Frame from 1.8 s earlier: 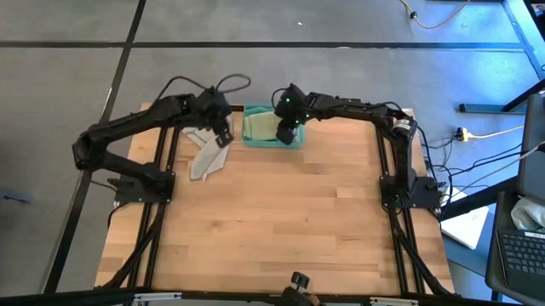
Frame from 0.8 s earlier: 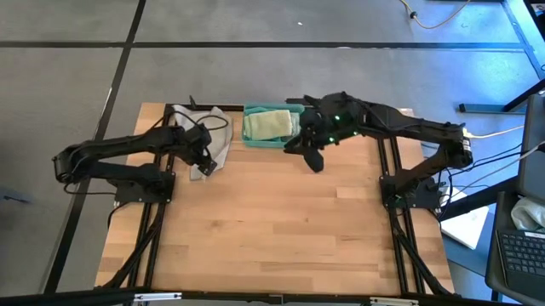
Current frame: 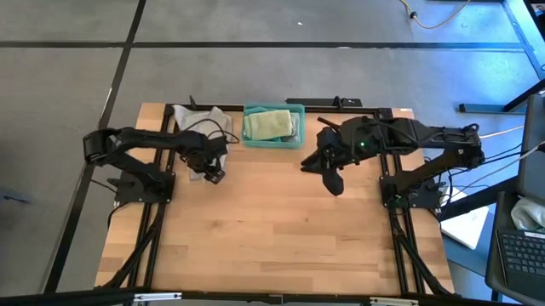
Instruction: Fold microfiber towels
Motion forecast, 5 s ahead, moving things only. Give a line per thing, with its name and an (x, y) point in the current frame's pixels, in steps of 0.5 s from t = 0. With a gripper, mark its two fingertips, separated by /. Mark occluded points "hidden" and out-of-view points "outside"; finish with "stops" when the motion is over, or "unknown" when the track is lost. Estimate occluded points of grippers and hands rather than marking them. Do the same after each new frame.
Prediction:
gray microfiber towel: (207, 138) (207, 138) (207, 139) (215, 153) (237, 187) (232, 194) (237, 199) (244, 166) (248, 167) (245, 176) (246, 167)
robot's left gripper: (204, 172)/(211, 177) (203, 177)/(211, 182) (213, 181)/(213, 181) (219, 169)/(219, 169) (224, 157)/(224, 157) (220, 171)/(220, 171) (225, 164)/(225, 164) (239, 137)/(239, 137) (238, 139)/(238, 139) stops
robot's right gripper: (301, 170)/(301, 165) (304, 175)/(304, 170) (304, 175)/(304, 170) (296, 176)/(295, 170) (267, 185)/(266, 172) (244, 165)/(244, 148) (234, 159)/(235, 144) (250, 174)/(251, 159) (260, 160)/(263, 147) (256, 159)/(260, 147) (255, 168)/(258, 157)

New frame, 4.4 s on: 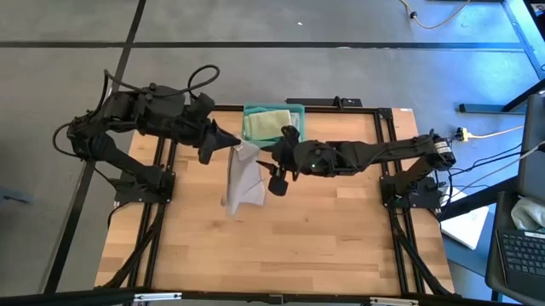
gray microfiber towel: (244, 178) (247, 167) (241, 161) (238, 150) (238, 148) (238, 146) (237, 140) (239, 140) (239, 139) (241, 143) (252, 151)
robot's left gripper: (240, 142)/(240, 142) (240, 146)/(240, 146) (237, 129)/(237, 129) (239, 116)/(239, 116) (236, 112)/(236, 112) (231, 103)/(231, 103) (230, 103)/(230, 103) (230, 102)/(230, 102) (230, 102)/(230, 102) (228, 108)/(228, 108) (227, 116)/(227, 116)
robot's right gripper: (256, 161)/(260, 150) (252, 163)/(255, 152) (256, 175)/(257, 170) (247, 178)/(248, 176) (249, 172)/(250, 167) (256, 189)/(257, 177) (263, 190)/(262, 177) (263, 174)/(265, 161) (253, 163)/(256, 153) (263, 161)/(263, 160) (296, 156)/(296, 156)

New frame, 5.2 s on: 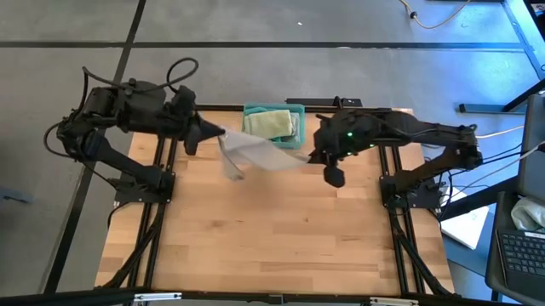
gray microfiber towel: (258, 154) (264, 169) (270, 173) (277, 189) (278, 220) stops
robot's left gripper: (225, 130)/(225, 130) (231, 166)/(231, 166) (231, 149)/(231, 149) (229, 197)/(229, 197) (232, 246)/(232, 246) (227, 243)/(227, 243) (227, 226)/(227, 226) (231, 218)/(233, 219) (230, 221)/(231, 222) (230, 252)/(231, 253) (228, 254)/(232, 254)
robot's right gripper: (304, 162)/(304, 162) (316, 170)/(316, 170) (320, 144)/(320, 143) (338, 202)/(337, 201) (351, 248)/(351, 247) (330, 230)/(330, 230) (324, 218)/(324, 218) (320, 208)/(320, 207) (314, 205)/(314, 201) (330, 227)/(330, 222) (329, 243)/(331, 240)

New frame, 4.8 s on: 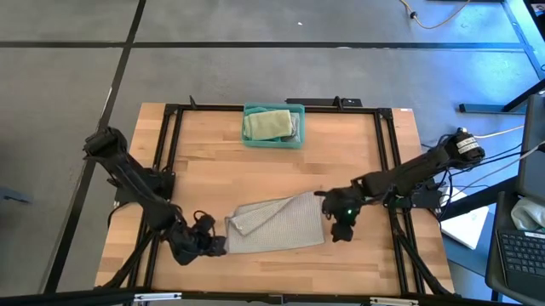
gray microfiber towel: (278, 224) (278, 224) (278, 224) (278, 224) (278, 224) (278, 224) (278, 224) (278, 224) (278, 224) (281, 244) (280, 237)
robot's left gripper: (224, 253)/(226, 253) (226, 254)/(232, 255) (227, 247)/(233, 248) (230, 248)/(236, 248) (231, 248)/(237, 249) (230, 244)/(236, 244) (231, 245)/(237, 246) (231, 245)/(237, 246) (234, 251)/(236, 251) (236, 268)/(236, 268) (229, 238)/(229, 238)
robot's right gripper: (334, 241)/(335, 236) (328, 237)/(331, 236) (326, 234)/(330, 233) (326, 235)/(329, 235) (326, 235)/(329, 234) (320, 236)/(323, 235) (320, 240)/(323, 239) (321, 238)/(323, 238) (322, 240)/(322, 240) (328, 257)/(328, 257) (332, 233)/(332, 233)

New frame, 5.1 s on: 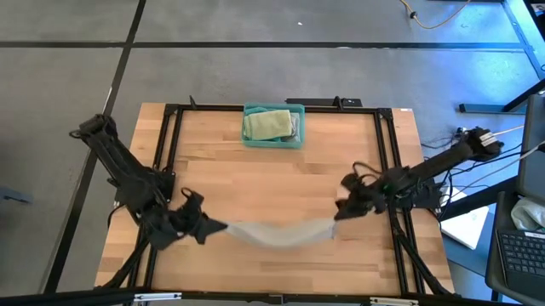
gray microfiber towel: (279, 234) (274, 186) (267, 185) (270, 199) (272, 213) (274, 227) (277, 235) (280, 243) stops
robot's left gripper: (228, 229)/(228, 229) (215, 178)/(215, 178) (214, 176)/(214, 176) (225, 168)/(225, 168) (226, 168)/(226, 168) (226, 222)/(226, 222) (233, 258)/(233, 258) (233, 268)/(233, 271) (231, 273)/(231, 276) (233, 268)/(234, 271) (237, 264)/(238, 266)
robot's right gripper: (334, 222)/(334, 222) (333, 190)/(333, 190) (331, 175)/(331, 175) (320, 179)/(320, 178) (320, 163)/(320, 163) (327, 218)/(327, 218) (337, 240)/(337, 239) (342, 244)/(341, 237) (340, 243)/(339, 237) (334, 251)/(337, 247) (322, 251)/(327, 248)

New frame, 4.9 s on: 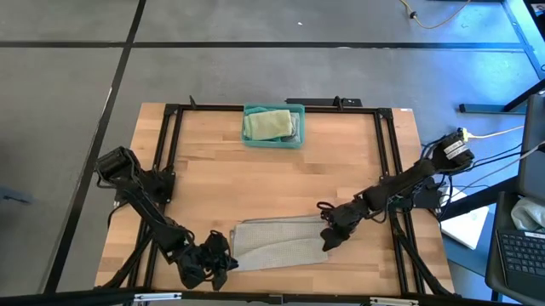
gray microfiber towel: (280, 243) (280, 243) (280, 244) (277, 235) (272, 214) (273, 197) stops
robot's left gripper: (237, 264)/(238, 266) (239, 266)/(239, 268) (250, 241)/(251, 244) (250, 223)/(251, 225) (235, 184)/(236, 186) (226, 173)/(228, 175) (236, 180)/(237, 181) (239, 173)/(240, 175) stops
robot's right gripper: (324, 251)/(328, 248) (329, 258)/(330, 255) (311, 233)/(311, 227) (307, 234)/(307, 230) (299, 198)/(300, 194) (293, 184)/(293, 181) (302, 192)/(303, 189) (320, 190)/(321, 187) (314, 207)/(315, 204) (314, 212)/(315, 208) (314, 212)/(315, 208)

